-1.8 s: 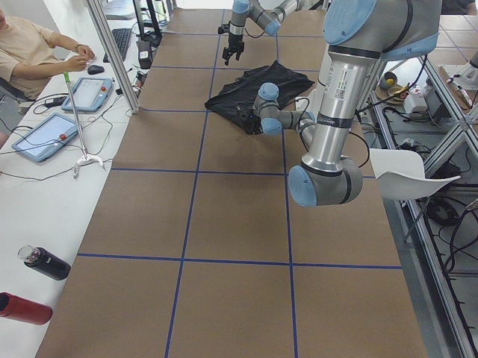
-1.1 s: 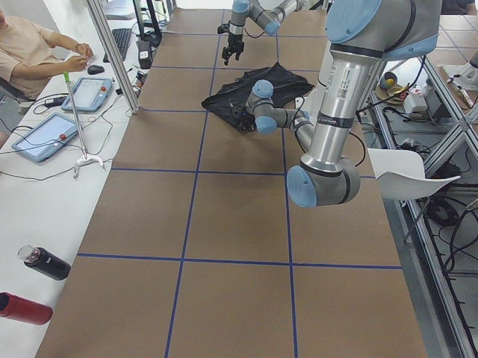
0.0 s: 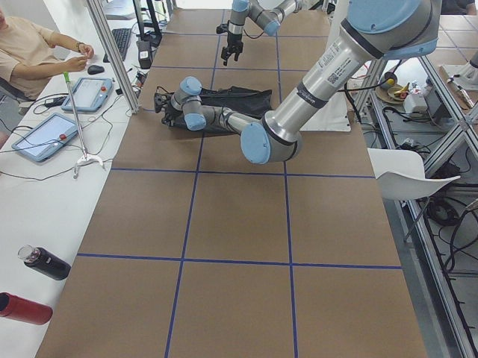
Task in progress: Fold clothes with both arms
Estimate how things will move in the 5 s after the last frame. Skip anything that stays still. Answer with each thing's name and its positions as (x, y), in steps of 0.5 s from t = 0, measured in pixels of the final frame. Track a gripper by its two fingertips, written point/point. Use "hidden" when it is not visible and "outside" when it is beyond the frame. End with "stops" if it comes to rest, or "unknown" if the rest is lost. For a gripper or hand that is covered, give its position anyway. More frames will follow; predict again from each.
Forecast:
robot's left gripper: (165, 122)/(165, 122) (161, 124)/(162, 116) (171, 130)/(172, 119) (177, 132)/(178, 121) stops
robot's right gripper: (226, 66)/(236, 62) (228, 72)/(237, 68) (244, 87)/(249, 81) (257, 93)/(257, 91) (259, 95)/(257, 92) (259, 96)/(258, 94) (259, 95)/(258, 95) (256, 89)/(256, 89) (262, 90)/(262, 90) (259, 90)/(258, 87) (255, 90)/(257, 85)

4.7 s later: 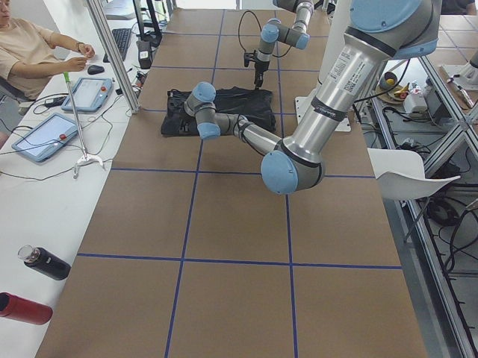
robot's left gripper: (180, 131)/(180, 119) (180, 131)/(180, 120) (180, 132)/(180, 120) (180, 131)/(180, 120) (180, 131)/(180, 120) (180, 130)/(181, 118) (181, 128)/(181, 116) (206, 124)/(202, 112) (246, 126)/(240, 116) (269, 130)/(263, 122) (274, 130)/(269, 124)

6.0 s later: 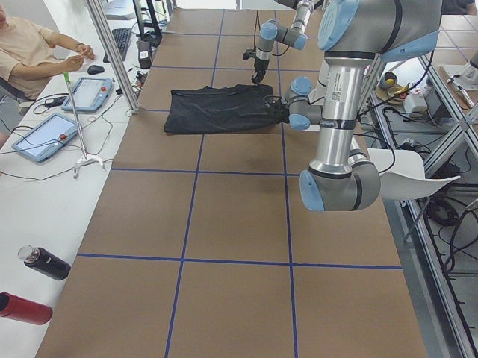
black t-shirt: (223, 109) (217, 109) (211, 109) (204, 110) (200, 109) (196, 109) stops
robot's left gripper: (275, 120)/(275, 119) (269, 101)/(269, 101) (238, 94)/(238, 93) (213, 98)/(213, 98) (189, 108)/(189, 108) (168, 119)/(168, 118) (162, 125)/(158, 115) (158, 126)/(154, 116) (157, 133)/(153, 123) stops
robot's right gripper: (256, 89)/(257, 89) (253, 83)/(253, 83) (240, 78)/(240, 77) (219, 79)/(220, 79) (205, 83)/(205, 83) (193, 85)/(195, 84) (181, 78)/(189, 74) (191, 84)/(201, 78) (206, 95)/(208, 93) (210, 96)/(210, 96) (203, 96)/(203, 96)

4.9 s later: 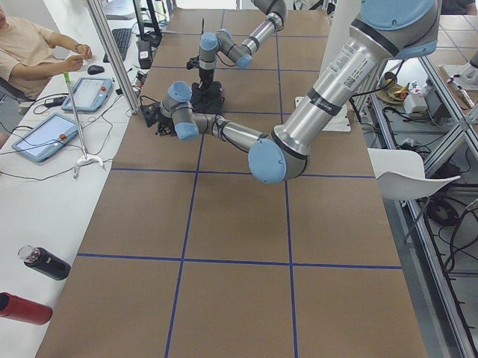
robot's left gripper: (157, 133)/(154, 124) (158, 134)/(154, 124) (159, 133)/(155, 123) (164, 126)/(161, 116) (181, 115)/(180, 111) (199, 107)/(199, 107) (202, 108)/(202, 108) (201, 109)/(201, 109) (203, 111)/(203, 111) (187, 115)/(187, 115) (159, 120)/(159, 120)
robot's right gripper: (207, 96)/(207, 96) (187, 94)/(187, 94) (172, 89)/(172, 89) (176, 82)/(176, 82) (183, 71)/(183, 71) (189, 55)/(189, 55) (191, 51)/(197, 47) (190, 50)/(198, 45) stops

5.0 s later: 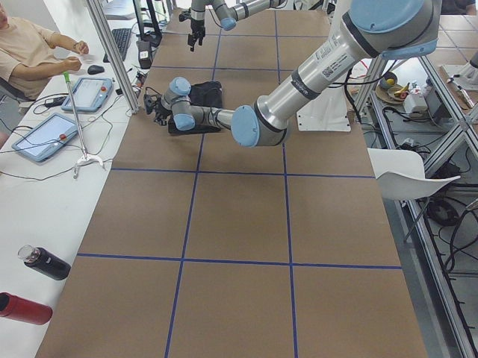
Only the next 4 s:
robot's left gripper: (159, 120)/(159, 120) (151, 124)/(151, 124) (165, 134)/(165, 134) (183, 155)/(183, 154) (193, 189)/(200, 178) (191, 215)/(205, 196) (196, 226)/(209, 205) (194, 227)/(205, 205) (194, 219)/(206, 197)
robot's right gripper: (193, 51)/(201, 46) (192, 48)/(200, 42) (199, 37)/(206, 33) (213, 30)/(215, 23) (226, 18)/(227, 12) (233, 16)/(232, 11) stops

